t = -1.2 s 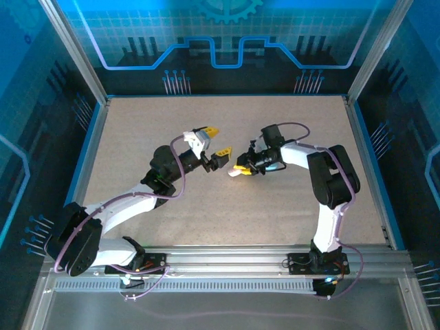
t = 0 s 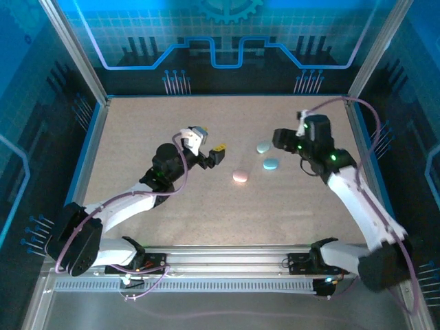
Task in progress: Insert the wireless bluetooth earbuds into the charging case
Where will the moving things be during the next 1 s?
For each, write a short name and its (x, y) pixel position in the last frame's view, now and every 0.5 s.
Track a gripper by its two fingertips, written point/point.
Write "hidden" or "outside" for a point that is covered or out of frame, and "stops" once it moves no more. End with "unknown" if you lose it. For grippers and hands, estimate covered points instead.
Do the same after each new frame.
robot's left gripper: (206, 130)/(224, 143) (152, 138)/(176, 138) (147, 151)/(170, 152)
robot's right gripper: (278, 135)/(296, 138) (295, 159)/(318, 161) (282, 160)/(304, 157)

